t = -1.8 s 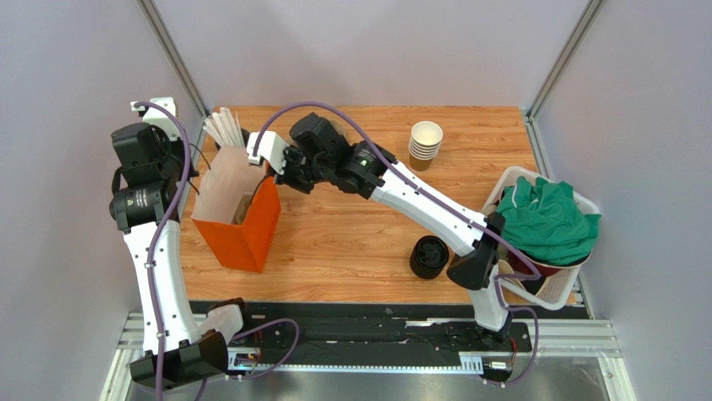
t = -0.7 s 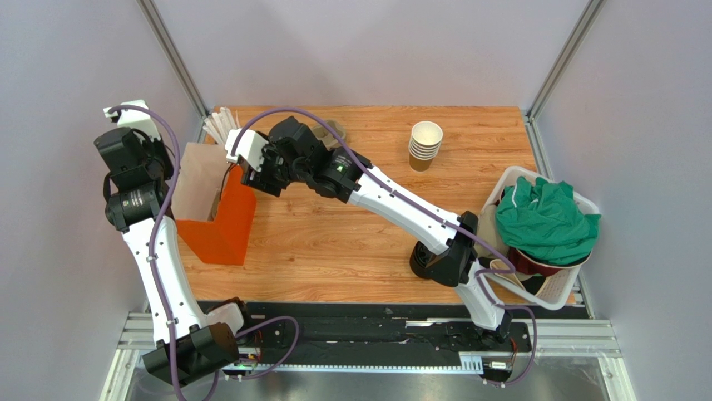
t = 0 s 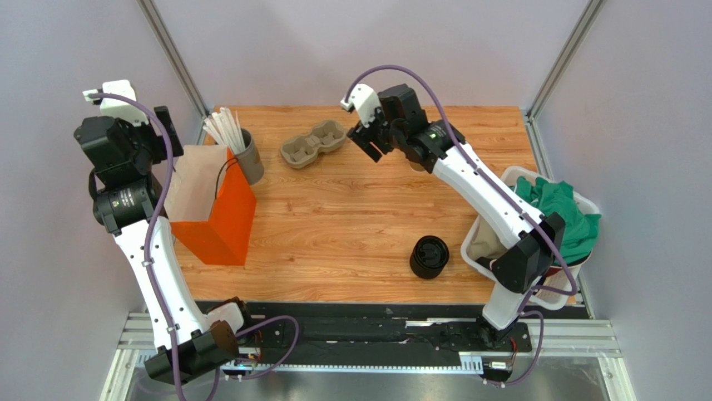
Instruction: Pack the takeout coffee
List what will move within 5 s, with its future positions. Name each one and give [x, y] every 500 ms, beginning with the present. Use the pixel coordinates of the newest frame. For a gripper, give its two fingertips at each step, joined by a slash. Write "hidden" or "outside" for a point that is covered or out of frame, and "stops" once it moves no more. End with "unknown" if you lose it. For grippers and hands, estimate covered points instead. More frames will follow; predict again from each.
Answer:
robot's left gripper: [127, 137]/[168, 129] [212, 103]/[250, 118] [290, 138]/[315, 160] stops
robot's right gripper: [365, 146]/[382, 124] [415, 128]/[432, 117] [410, 135]/[422, 128] [411, 135]/[419, 131] [411, 137]/[417, 133] [412, 139]/[416, 138] [411, 140]/[413, 139] [410, 141]/[411, 141] [415, 137]/[415, 137] [418, 133]/[420, 132] [417, 134]/[420, 132]

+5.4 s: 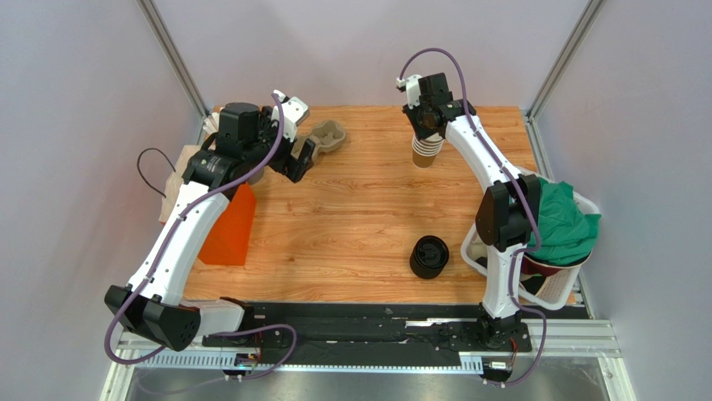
brown paper cup: [428, 135] [428, 136] [429, 136] [430, 131] [431, 125] hidden hidden hidden [363, 199] stops
robot's left gripper: [288, 142]/[313, 163] [288, 142]/[313, 163] [288, 142]/[313, 163] [287, 142]/[313, 162] [285, 141]/[312, 162] [265, 132]/[295, 147] [255, 129]/[287, 143] [250, 128]/[283, 140] [250, 129]/[283, 141] [251, 130]/[283, 143] [262, 132]/[292, 148]
robot's right gripper: [418, 133]/[422, 132] [419, 136]/[421, 134] [420, 135]/[420, 135] [424, 129]/[424, 129] [424, 114]/[424, 114] [382, 138]/[382, 138] [360, 185]/[360, 185] [357, 203]/[357, 203] [354, 204]/[354, 203] [350, 210]/[356, 201] [377, 202]/[388, 182]

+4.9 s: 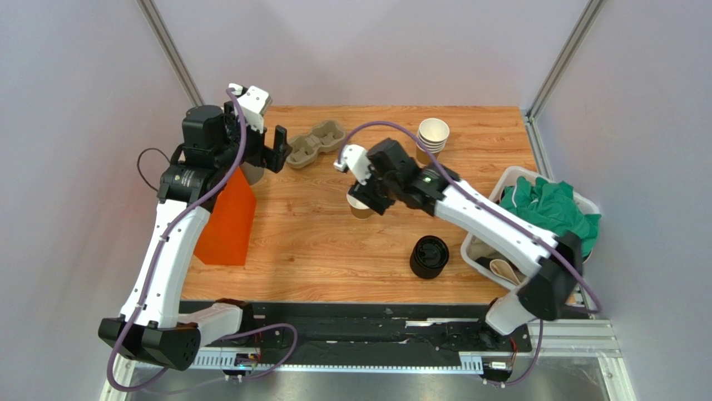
black cup lid: [432, 252] [432, 252] [429, 252] [429, 252] [429, 251] [426, 248] [424, 244] [411, 231] [392, 228] [377, 241] [365, 255]
robot's left gripper: [261, 131]/[291, 147] [261, 156]/[288, 182] [255, 181]/[282, 207] [254, 183]/[281, 206] [253, 181]/[281, 203] [252, 180]/[280, 203] [252, 181]/[281, 203] [283, 183]/[302, 214] [275, 154]/[290, 195] [321, 195]/[314, 232] [357, 212]/[342, 244]
robot's right gripper: [371, 201]/[382, 182] [421, 244]/[429, 226] [420, 264]/[424, 249] [418, 270]/[422, 257] [420, 266]/[422, 258] [420, 263]/[421, 261] [421, 258]/[422, 257] [410, 248]/[410, 246] [397, 244]/[397, 242] [385, 266]/[384, 263] [379, 280]/[377, 277]

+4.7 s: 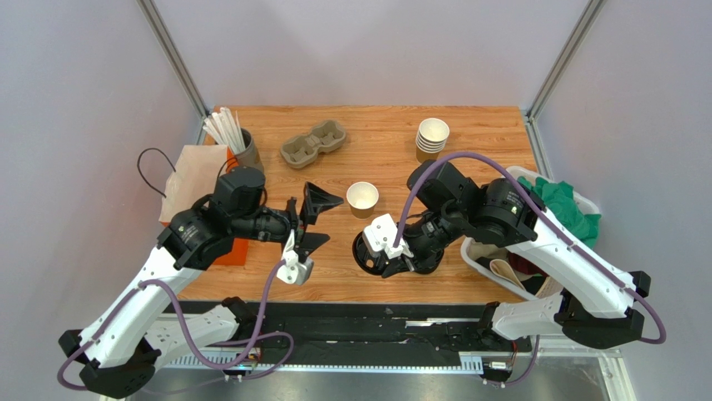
black cup lid: [370, 253] [360, 256] [354, 258] [353, 252] [341, 214] [325, 216] [328, 218] [349, 204] stops
robot's left gripper: [343, 203]/[330, 237] [363, 222]/[347, 253] [366, 236]/[356, 255] [363, 247]/[360, 254] [353, 218]/[352, 227] [316, 215]/[318, 224] [312, 227]/[315, 234] [344, 223]/[347, 227] [352, 218]/[354, 222] stops
robot's right gripper: [383, 275]/[381, 272] [370, 280]/[369, 277] [366, 278]/[365, 276] [368, 278]/[366, 275] [381, 235]/[379, 215] [384, 183]/[392, 163] [376, 172]/[387, 153] [384, 209]/[391, 189] [369, 205]/[373, 193] [357, 203]/[361, 194] [359, 198]/[361, 194]

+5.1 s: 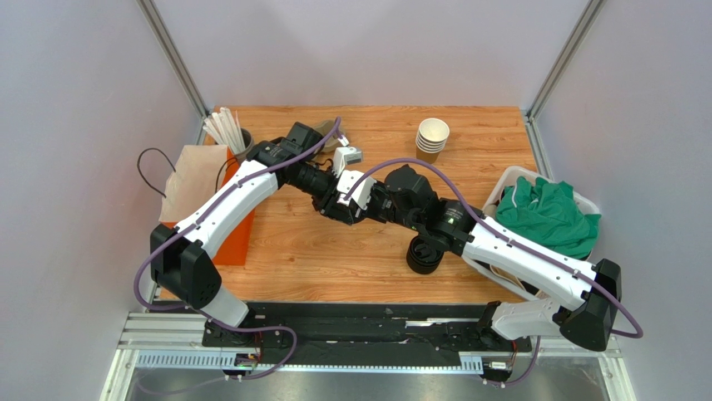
black cup lid: [353, 206] [350, 208] [352, 215] [358, 196] [361, 183] [363, 194] stops
robot's left gripper: [351, 220]/[353, 223] [349, 221]/[352, 224] [344, 215]/[351, 225] [317, 189]/[330, 204] [299, 177]/[315, 188] [298, 171]/[314, 182] [299, 175]/[314, 186] stops
robot's right gripper: [358, 198]/[360, 194] [358, 198]/[358, 198] [357, 202]/[357, 201] [363, 190]/[363, 189] [367, 174]/[367, 174] [372, 194]/[372, 194] [370, 186]/[370, 186] stops

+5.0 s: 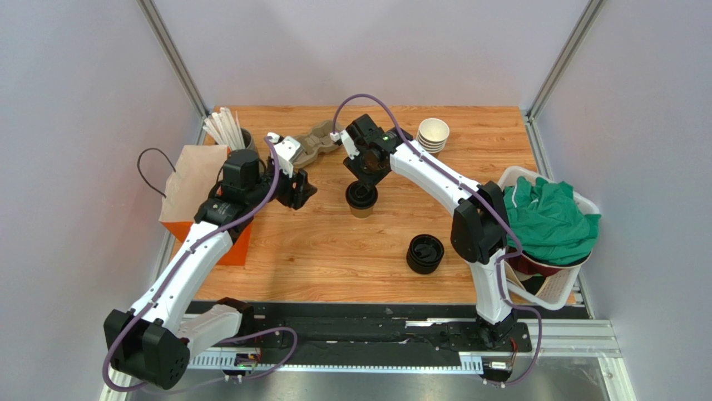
robot's left gripper: [301, 177]/[316, 189] [306, 181]/[320, 192] [337, 166]/[347, 178] [350, 181]/[359, 190] [354, 181]/[363, 190] [357, 183]/[364, 190] stops
robot's right gripper: [368, 187]/[374, 181] [371, 173]/[379, 166] [406, 186]/[415, 179] [414, 189]/[423, 182] [414, 191]/[423, 185] [414, 192]/[422, 186] [410, 194]/[418, 188] [389, 193]/[395, 190] [384, 191]/[388, 191] [378, 189]/[382, 189] [376, 185]/[380, 186]

